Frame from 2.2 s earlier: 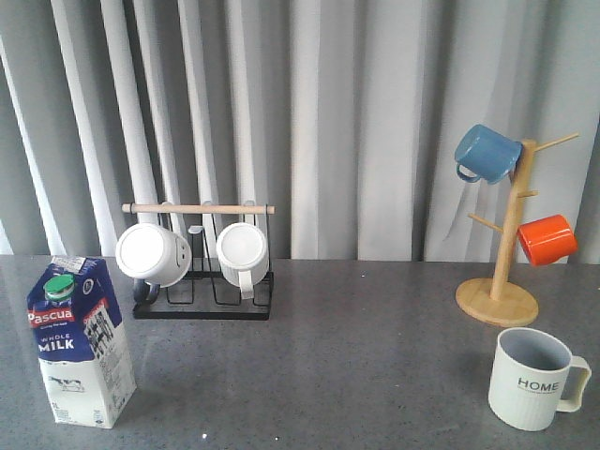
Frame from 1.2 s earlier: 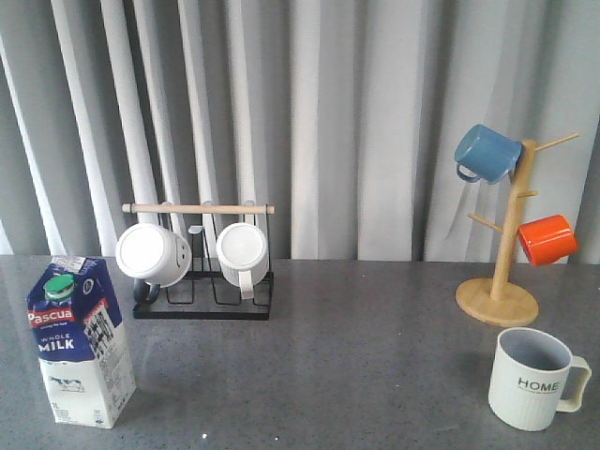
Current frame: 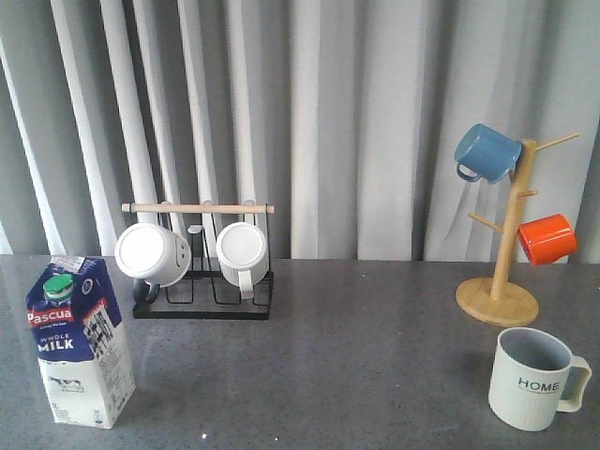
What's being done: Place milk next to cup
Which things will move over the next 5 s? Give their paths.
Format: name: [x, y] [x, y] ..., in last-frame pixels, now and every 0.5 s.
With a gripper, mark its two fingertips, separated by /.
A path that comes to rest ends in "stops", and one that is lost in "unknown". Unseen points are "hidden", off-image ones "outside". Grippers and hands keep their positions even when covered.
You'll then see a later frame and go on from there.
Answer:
white HOME mug: [534, 379] [534, 379] [534, 379] [534, 379] [534, 379] [534, 379] [534, 379] [534, 379] [533, 376] [532, 371] [418, 344]
robot's right gripper: outside outside outside outside outside outside [593, 399]/outside [584, 399]/outside [571, 397]/[598, 398] [565, 382]/[567, 382] [446, 352]/[448, 352]

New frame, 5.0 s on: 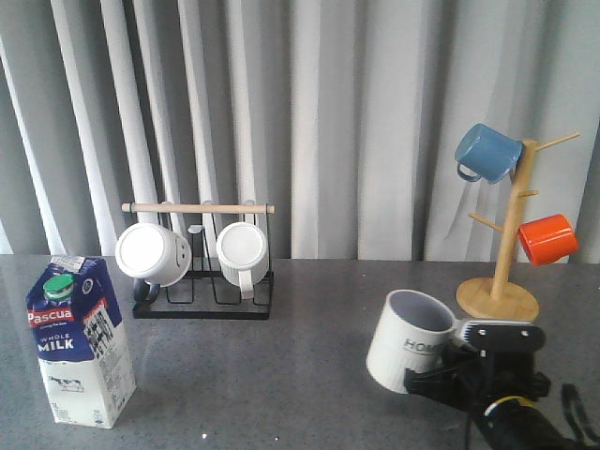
white HOME mug: [412, 342] [321, 369] [322, 374] stops
robot's left gripper: outside outside outside outside outside outside outside outside outside outside outside/[54, 259]
robot's right gripper: [438, 352]/[440, 352] [353, 380]/[355, 380] [358, 378]/[360, 378] [351, 372]/[366, 370] [361, 390]/[383, 386] [414, 324]/[437, 316] [537, 262]/[566, 259] outside [588, 257]/[588, 257] stops

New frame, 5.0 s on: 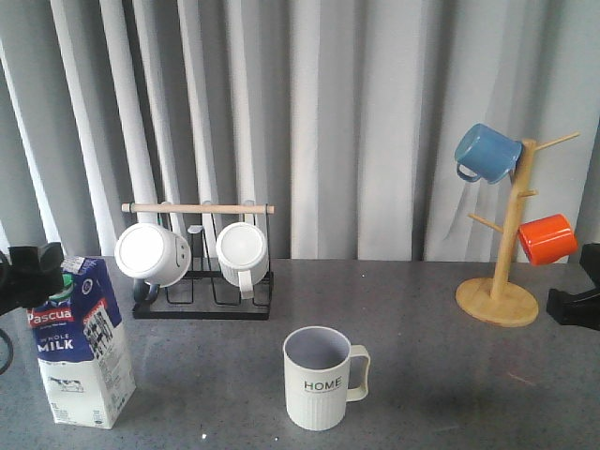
blue and white milk carton: [82, 342] [82, 342] [82, 342] [82, 341] [82, 337] [62, 296] [38, 247] [86, 277] [147, 304] [206, 321] [235, 339]
robot's left gripper: outside/[54, 259] [17, 269]/[74, 263] [29, 291]/[84, 286] [48, 306]/[87, 302] [53, 300]/[83, 298] [22, 250]/[54, 248] outside/[6, 208] [31, 217]/[65, 210] [127, 258]/[159, 255] [206, 272]/[237, 271] [231, 300]/[260, 300]

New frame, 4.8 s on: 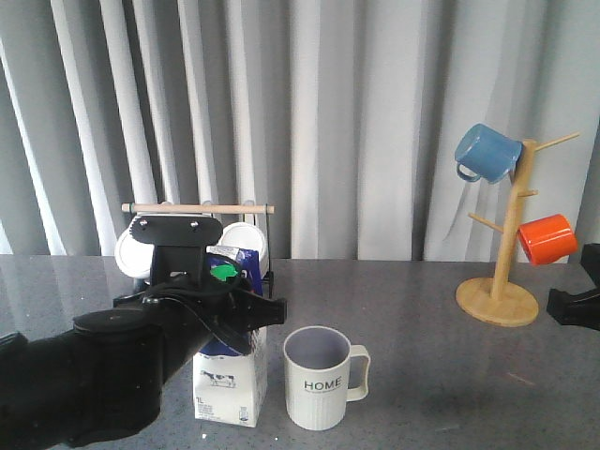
blue and white milk carton: [231, 336] [241, 345] [238, 339] [238, 334] [238, 334] [239, 336] stops
robot's left gripper: [222, 289]/[252, 289] [233, 300]/[262, 300] [227, 296]/[255, 292] [229, 291]/[257, 289] [229, 291]/[258, 289] [229, 291]/[263, 289] [228, 292]/[268, 290] [228, 290]/[268, 288] [223, 272]/[264, 270] [199, 201]/[239, 201] [190, 101]/[190, 101]

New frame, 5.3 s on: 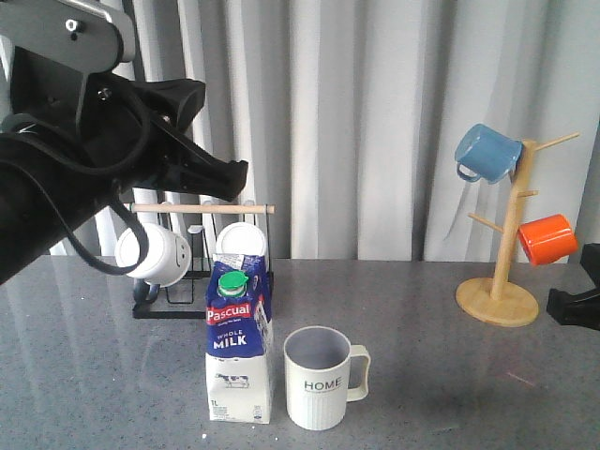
robot's left gripper: [200, 90]/[200, 90] [158, 90]/[158, 90] [199, 109]/[199, 109] [30, 332]/[30, 332] outside outside outside outside outside stops
robot's right gripper: [588, 257]/[588, 257] [587, 257]/[587, 257] [585, 259]/[585, 259] [585, 260]/[585, 260] [585, 260]/[585, 260] [584, 260]/[584, 260] [584, 260]/[584, 260] [584, 260]/[584, 260] [584, 260]/[584, 260] [584, 260]/[584, 260] outside

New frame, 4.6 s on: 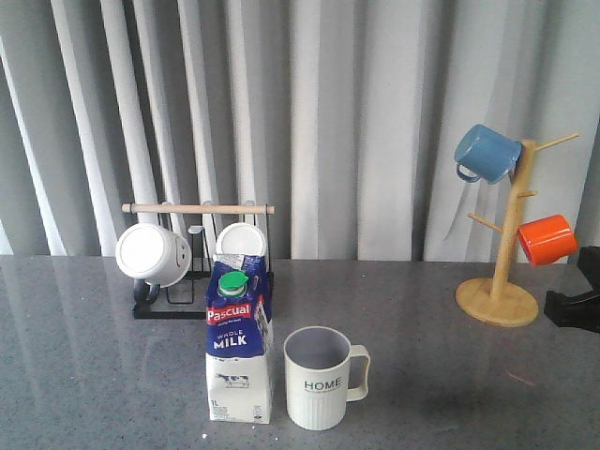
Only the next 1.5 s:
robot's right gripper: [584, 260]/[584, 260] outside outside outside

